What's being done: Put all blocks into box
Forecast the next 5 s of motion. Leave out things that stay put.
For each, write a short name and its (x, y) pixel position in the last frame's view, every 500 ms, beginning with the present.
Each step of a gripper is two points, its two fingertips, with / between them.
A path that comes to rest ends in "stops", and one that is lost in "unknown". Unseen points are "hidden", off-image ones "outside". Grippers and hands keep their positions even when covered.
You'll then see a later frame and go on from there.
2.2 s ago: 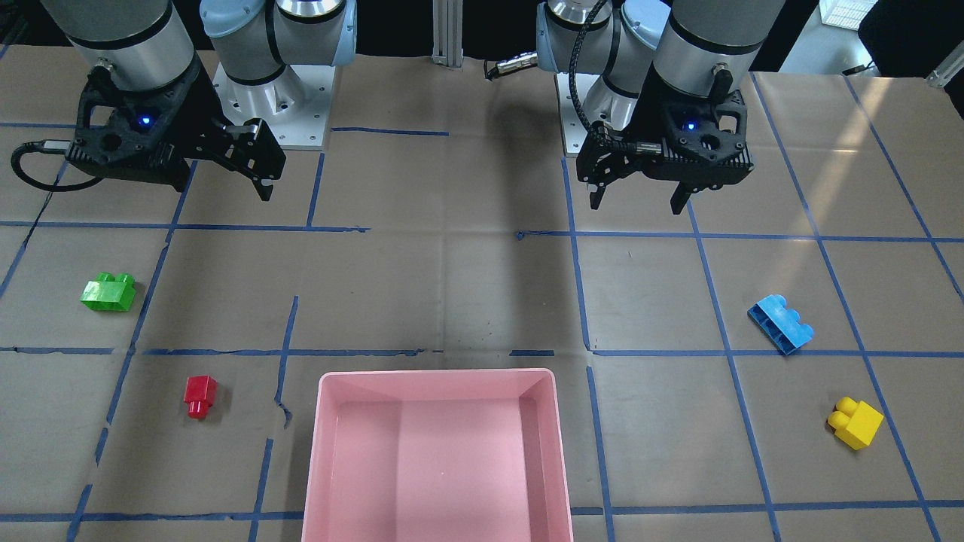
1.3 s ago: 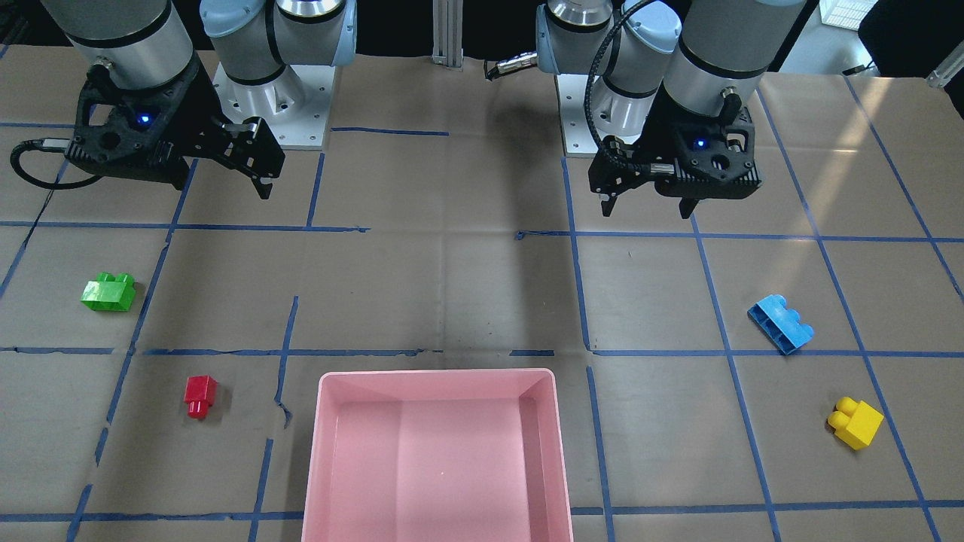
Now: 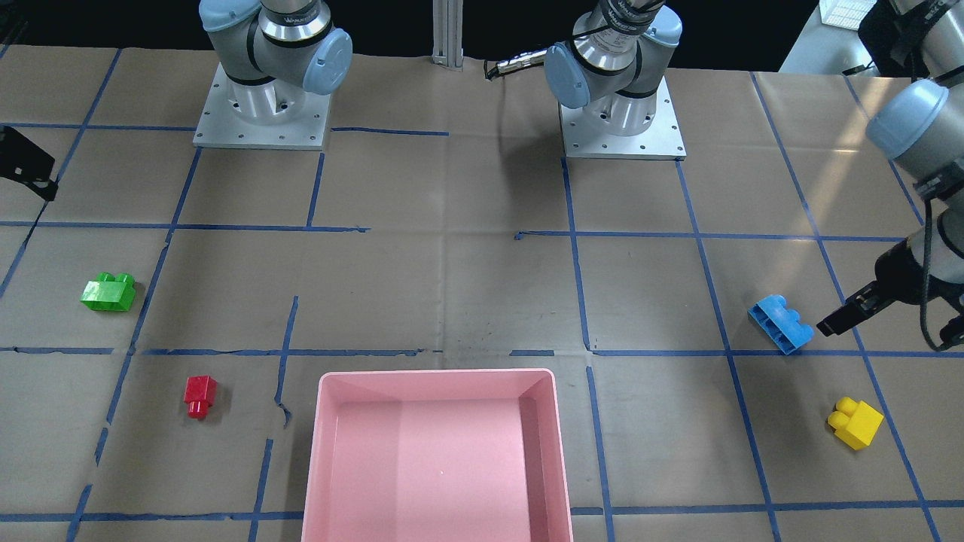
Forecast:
green block: (108, 292) (108, 292) (108, 292) (108, 292) (108, 292) (108, 292) (99, 294) (89, 295) (82, 296) (86, 292) (89, 288)
blue block: (780, 324) (780, 324) (780, 324) (780, 324) (780, 324) (780, 324) (741, 359) (699, 397) (653, 429) (590, 445) (527, 462)
robot's left gripper: (848, 308)/(811, 335) (816, 321)/(780, 344) (804, 317)/(769, 339) (799, 317)/(766, 335) (797, 320)/(768, 336) (798, 322)/(774, 335) (824, 338)/(797, 352) (773, 375)/(740, 394) (660, 442)/(619, 456) (540, 461)/(499, 474) (509, 469)/(460, 481)
robot's right gripper: (36, 192)/outside (45, 220)/outside (95, 264)/(35, 263) (118, 294)/(62, 293) (129, 299)/(76, 298) (134, 295)/(80, 293) (140, 293)/(90, 292) (131, 295)/(93, 293) (101, 300)/(58, 298) (62, 286)/(12, 285) (78, 289)/(23, 286)

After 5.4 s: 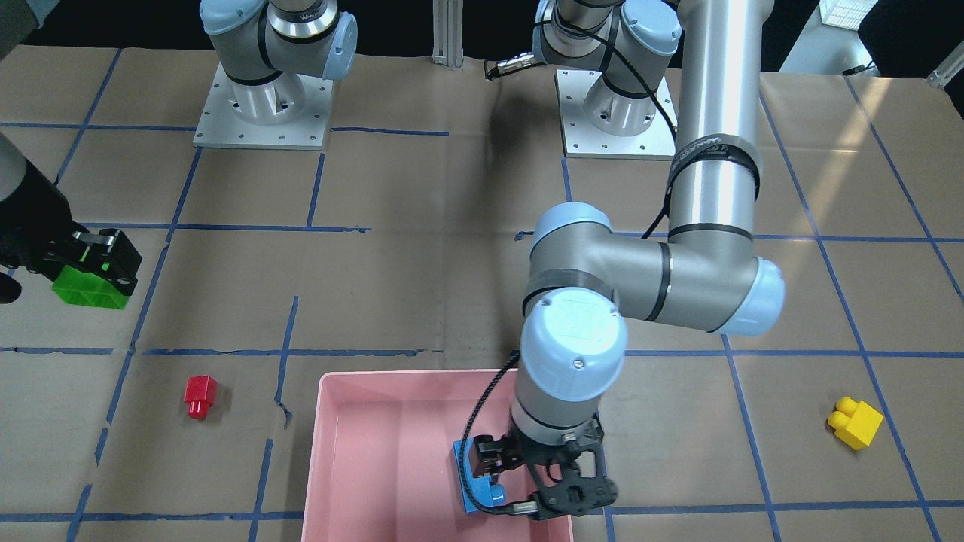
green block: (92, 285) (208, 327) (299, 365) (335, 394) (371, 423) (397, 446) stops
yellow block: (854, 423) (854, 423) (854, 423) (854, 423) (854, 423) (855, 424) (863, 427) (881, 430) (787, 439) (684, 449) (594, 457)
robot's left gripper: (561, 458)/(496, 472) (719, 418)/(657, 434) (848, 395)/(789, 400) (904, 418)/(845, 402) (897, 432)/(842, 403) (877, 429)/(826, 399) (871, 428)/(839, 409) (871, 418)/(866, 416) (854, 424)/(850, 422) (740, 436)/(735, 434) (556, 462)/(551, 462)
robot's right gripper: (132, 291)/(76, 285) (239, 327)/(184, 317) (368, 379)/(316, 370) (405, 422)/(359, 417) (418, 428)/(353, 421) (415, 418)/(348, 411) (388, 412)/(319, 404) (240, 427)/(163, 422) (164, 416)/(90, 418) (199, 403)/(135, 406) (222, 401)/(162, 406)

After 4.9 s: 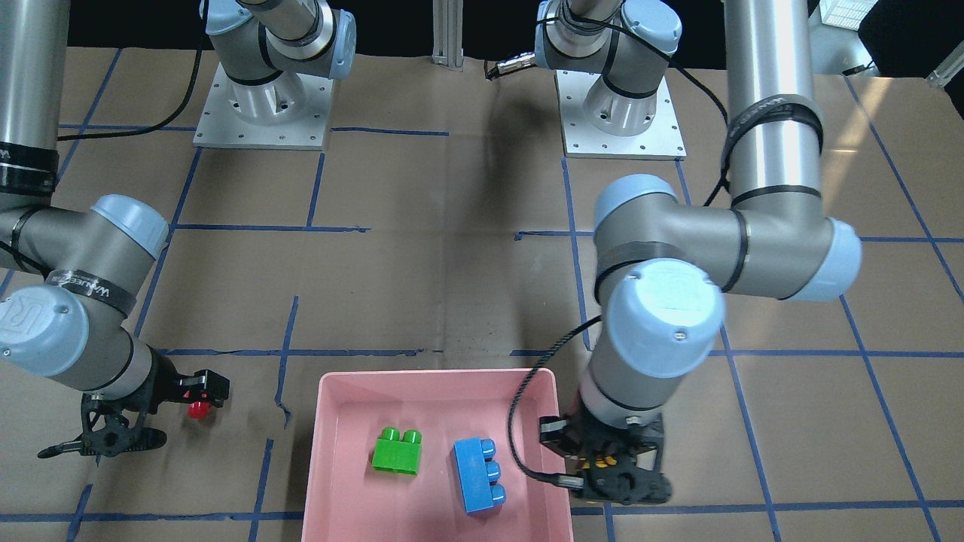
red block: (199, 396) (189, 399) (180, 402) (157, 401) (170, 398) (301, 403) (360, 413) (416, 422) (440, 426) stops
yellow block: (605, 456) (557, 458) (509, 460) (476, 461) stops
robot's left gripper: (593, 460)/(588, 460) (482, 452)/(476, 451) (487, 448)/(454, 445) (567, 400)/(495, 397) (633, 291)/(560, 293) (658, 235)/(586, 240) (689, 211)/(617, 218) (702, 200)/(630, 206) stops
robot's right gripper: (219, 400)/(159, 405) (224, 401)/(169, 406) (208, 406)/(181, 409) (175, 409)/(150, 411) (176, 404)/(147, 405) (308, 413)/(281, 410) (402, 438)/(377, 435) (423, 448)/(383, 442) (417, 437)/(347, 427) (315, 385)/(239, 378) (272, 270)/(196, 265)

